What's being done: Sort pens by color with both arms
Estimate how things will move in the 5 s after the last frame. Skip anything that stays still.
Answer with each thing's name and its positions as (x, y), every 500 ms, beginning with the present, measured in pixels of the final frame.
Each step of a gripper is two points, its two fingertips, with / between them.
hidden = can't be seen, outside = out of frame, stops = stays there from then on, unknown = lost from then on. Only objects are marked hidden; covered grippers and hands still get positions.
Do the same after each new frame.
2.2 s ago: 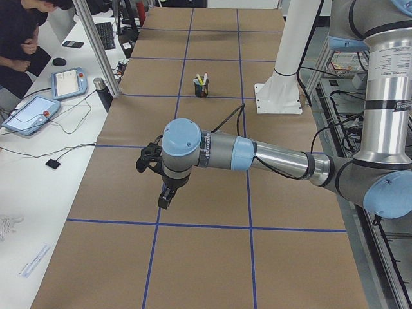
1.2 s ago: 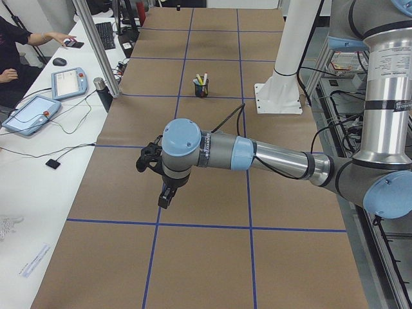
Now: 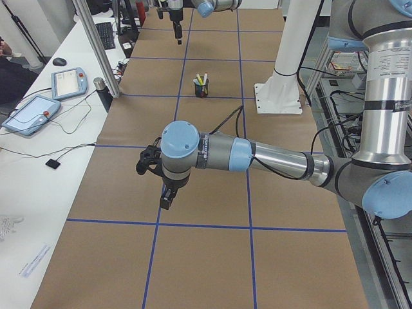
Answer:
robot's right gripper: (180, 45)/(177, 40) (180, 52)/(183, 44) (185, 59)/(191, 50) (186, 68)/(194, 58) (186, 80)/(194, 70) (189, 85)/(197, 76) (192, 85)/(199, 78) (195, 85)/(201, 79) stops

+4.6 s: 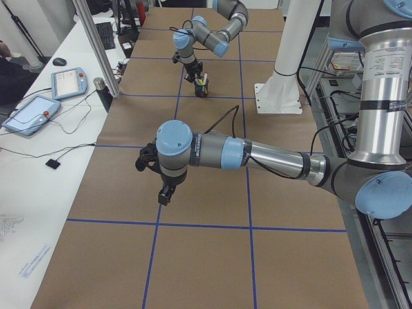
blue pen: (200, 87) (200, 87) (200, 83) (199, 74) (190, 65) (171, 57) (156, 54) (154, 63) (154, 71) (159, 78) (162, 82)
robot's left gripper: (167, 200)/(179, 178) (167, 200)/(179, 178) (167, 200)/(179, 178) (165, 195)/(177, 174) (160, 178)/(171, 158) (165, 147)/(171, 128) (174, 120)/(177, 103) (180, 104)/(182, 88) (182, 99)/(183, 84) (181, 97)/(183, 82) (184, 90)/(185, 76)
robot's right gripper: (196, 85)/(200, 80) (196, 84)/(199, 80) (197, 84)/(199, 81) (198, 74)/(200, 72) (193, 54)/(194, 52) (172, 41)/(174, 40) (155, 49)/(156, 47) (152, 61)/(153, 59) (157, 68)/(158, 67) (160, 71)/(161, 68) (167, 63)/(169, 58)

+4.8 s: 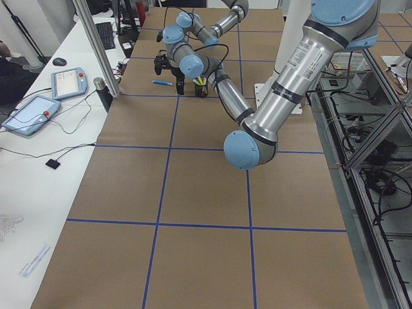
robot's left gripper: (182, 95)/(183, 80) (188, 85)/(188, 71) (194, 81)/(195, 68) (198, 73)/(201, 62) (199, 74)/(204, 66) (199, 70)/(205, 64) (198, 68)/(205, 63) (200, 73)/(207, 68) (203, 75)/(210, 71) stops
robot's right gripper: (163, 69)/(165, 65) (170, 53)/(173, 49) (174, 48)/(178, 44) (175, 48)/(179, 44) (174, 48)/(178, 44) (173, 46)/(178, 42) stops

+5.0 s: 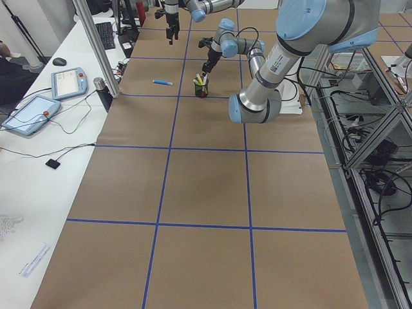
white marker with red cap: (204, 84) (204, 84) (204, 84) (204, 84) (203, 84) (203, 84) (203, 81) (204, 75) (204, 69) (188, 60) (170, 67)
robot's left gripper: (204, 76)/(208, 73) (202, 76)/(207, 73) (202, 77)/(207, 74) (203, 77)/(206, 75) (202, 76)/(205, 75) (201, 75)/(203, 74) (201, 76)/(202, 75) (202, 71)/(203, 70) (203, 58)/(204, 57) (185, 47)/(186, 46) (164, 59)/(165, 57)

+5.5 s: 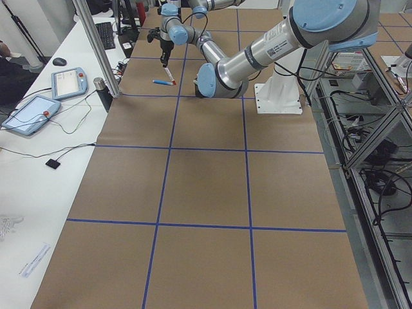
white marker with red cap: (170, 75) (167, 80) (164, 84) (160, 88) (160, 88) (160, 88) (160, 88) hidden hidden hidden hidden
robot's left gripper: (165, 67)/(166, 65) (166, 71)/(167, 69) (166, 71)/(167, 69) (166, 71)/(169, 66) (161, 73)/(165, 65) (160, 86)/(165, 75) (160, 101)/(166, 89) (162, 109)/(169, 98) (165, 116)/(172, 105) (166, 119)/(174, 108) (167, 121)/(175, 111)
robot's right gripper: (174, 42)/(179, 38) (174, 41)/(179, 37) (174, 41)/(179, 37) (173, 41)/(179, 37) (171, 48)/(178, 44) (169, 59)/(178, 53) (173, 65)/(183, 59) (178, 71)/(190, 64) (184, 75)/(196, 68) (186, 79)/(197, 72) (192, 84)/(203, 77)

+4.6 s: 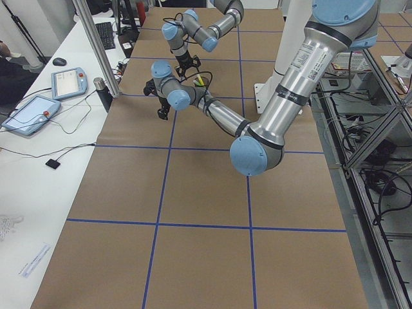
robot's right gripper: (187, 80)/(199, 73) (194, 85)/(204, 78) (195, 84)/(204, 78) (195, 83)/(204, 77) (194, 82)/(203, 76) (193, 81)/(202, 76) (193, 81)/(202, 76) (195, 81)/(201, 77) stops

